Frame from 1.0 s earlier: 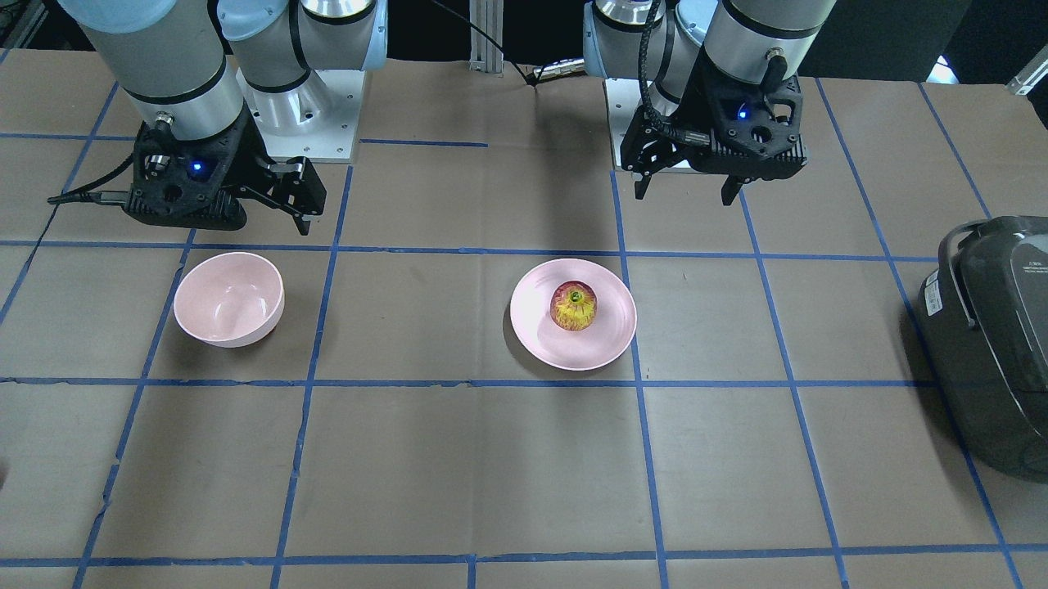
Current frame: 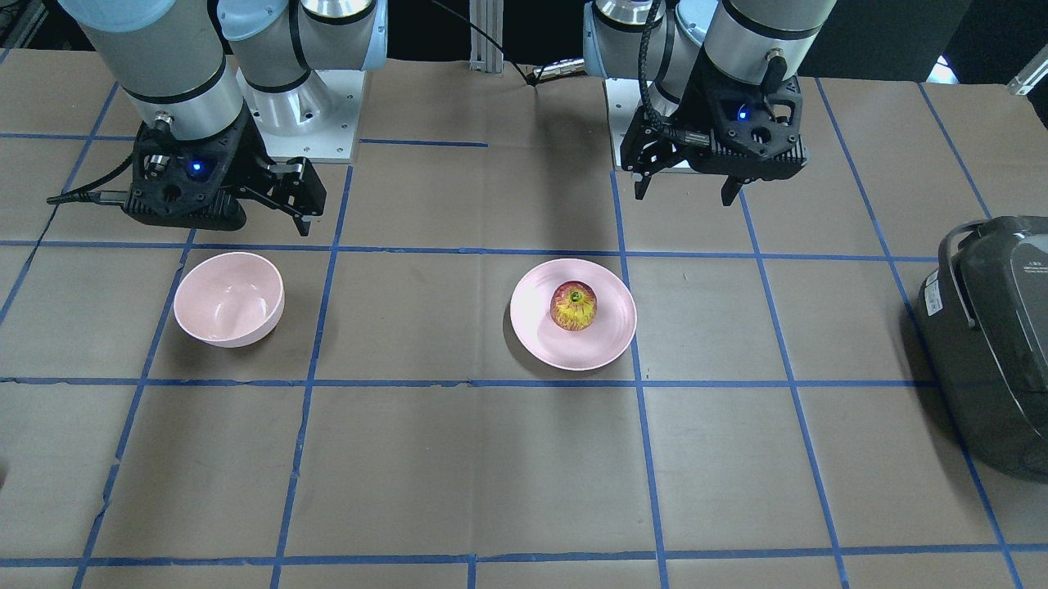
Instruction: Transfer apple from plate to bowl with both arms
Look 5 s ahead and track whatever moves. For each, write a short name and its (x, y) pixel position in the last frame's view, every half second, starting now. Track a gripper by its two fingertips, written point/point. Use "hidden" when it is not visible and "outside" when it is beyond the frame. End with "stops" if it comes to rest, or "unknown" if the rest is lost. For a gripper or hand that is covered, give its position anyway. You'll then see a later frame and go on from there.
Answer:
red-yellow apple: (573, 306) (573, 306) (573, 306) (573, 306) (573, 306) (573, 306) (577, 298) (583, 287) (587, 275) (590, 264) (589, 255)
pink bowl: (229, 299) (229, 299) (229, 299) (229, 299) (230, 299) (233, 299) (282, 302) (355, 307) (401, 309) stops
robot's left gripper: (722, 200)/(642, 195) (711, 216)/(634, 211) (655, 249)/(590, 249) (609, 305)/(551, 308) (599, 311)/(543, 313) (598, 309)/(543, 310) (597, 309)/(555, 309) (606, 300)/(561, 300) (615, 260)/(564, 258) stops
robot's right gripper: (303, 229)/(223, 224) (293, 230)/(213, 225) (211, 266)/(136, 261) (194, 298)/(129, 294) (210, 289)/(163, 286) (190, 288)/(187, 288) (224, 299)/(222, 299) (328, 300)/(326, 299) (361, 294)/(358, 294) (372, 299)/(351, 296) (338, 317)/(273, 306)

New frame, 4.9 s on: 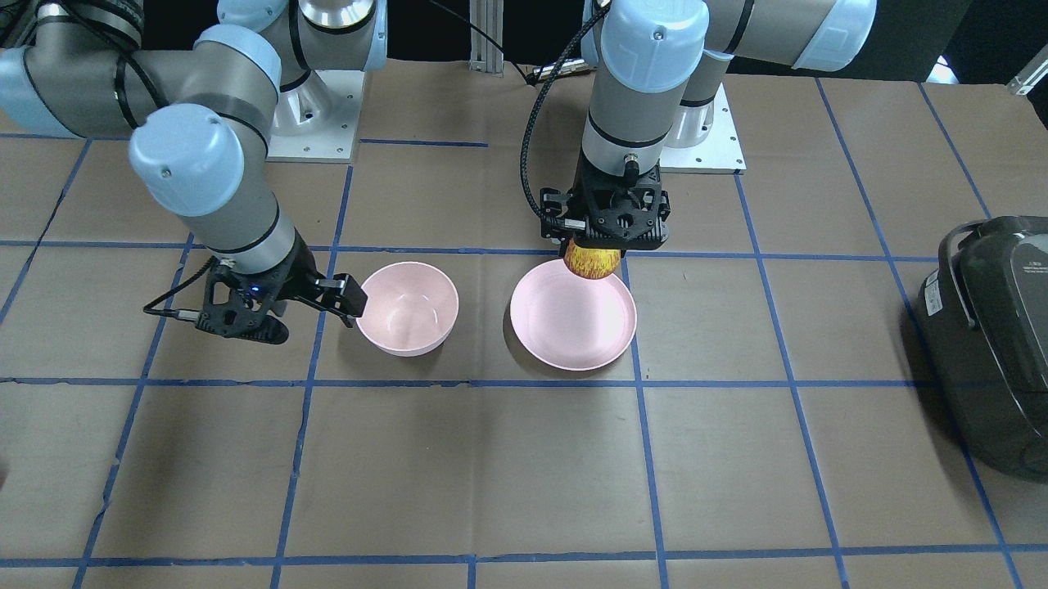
red-yellow apple: (593, 254) (564, 260) (534, 267) (485, 289) (436, 310) (411, 321) stops
robot's left gripper: (617, 253)/(565, 252) (611, 253)/(560, 254) (553, 262)/(504, 269) (467, 289)/(422, 304) (429, 305)/(385, 318) (427, 304)/(381, 317) (439, 291)/(377, 302) (536, 252)/(466, 252) (676, 203)/(602, 198) (706, 207)/(628, 202) (707, 206)/(629, 202)
robot's right gripper: (349, 318)/(289, 308) (278, 276)/(199, 258) (281, 237)/(198, 220) (278, 239)/(195, 225) (206, 245)/(119, 225) (198, 245)/(111, 226) (200, 245)/(114, 226) (205, 245)/(120, 226) (240, 239)/(157, 226) (302, 240)/(217, 233) (308, 243)/(224, 237)

